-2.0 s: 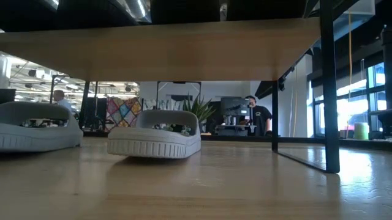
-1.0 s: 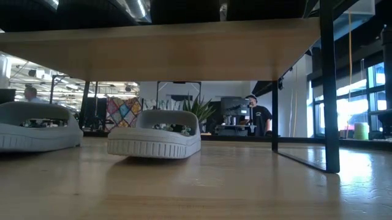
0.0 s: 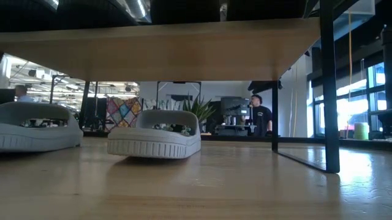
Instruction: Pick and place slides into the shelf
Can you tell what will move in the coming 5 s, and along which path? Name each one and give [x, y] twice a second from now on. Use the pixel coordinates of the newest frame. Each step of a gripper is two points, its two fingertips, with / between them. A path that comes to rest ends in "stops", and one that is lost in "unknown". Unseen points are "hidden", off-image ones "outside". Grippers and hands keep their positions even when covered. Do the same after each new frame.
gray slide sandal: [36, 127] [36, 127] [36, 127] [36, 127] [36, 127] [36, 127] [36, 127] [37, 128] [41, 129] [42, 129] [44, 130]
wooden shoe shelf with black frame: [178, 58] [178, 58] [178, 58] [178, 58] [178, 58] [178, 58] [179, 58] [183, 57] [196, 56] stops
left gripper: outside [4, 78]/[0, 78] [3, 57]/[0, 56] [20, 64]/[17, 62] [17, 74]/[13, 72] [23, 85]/[20, 83] [21, 95]/[18, 93] [22, 111]/[18, 109] [33, 119]/[29, 117] [36, 120]/[32, 118] [36, 116]/[33, 114]

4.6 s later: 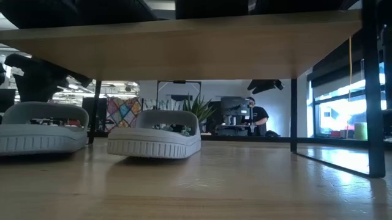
left gripper: [37, 120]/[33, 118] [36, 115]/[33, 113] [35, 110]/[32, 107] [35, 108]/[32, 106] [40, 116]/[37, 113] [46, 119]/[42, 116] outside outside outside outside outside

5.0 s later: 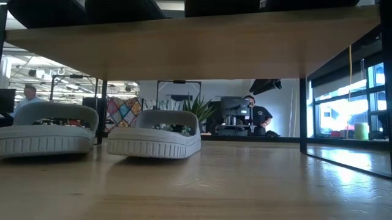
left gripper: outside outside outside outside [8, 125]/[0, 129] [10, 119]/[0, 132] [16, 133]/[0, 165] [16, 134]/[1, 167] [17, 135]/[4, 166] [16, 137]/[10, 159] [16, 139]/[9, 159]

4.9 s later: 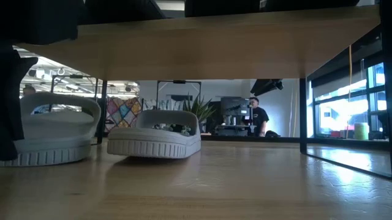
gray slide sandal: [48, 131] [55, 133] [62, 133] [70, 131] stops
left gripper: [16, 139]/[9, 159] outside outside outside [23, 123]/[13, 139] outside outside outside outside outside outside

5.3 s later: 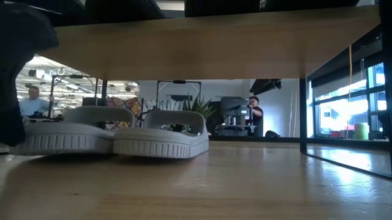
right gripper: [251, 92]/[255, 95] [251, 92]/[255, 95] [251, 92]/[255, 95] [251, 92]/[255, 95] [251, 92]/[255, 95] [251, 92]/[255, 95] [241, 80]/[243, 84] outside outside outside outside

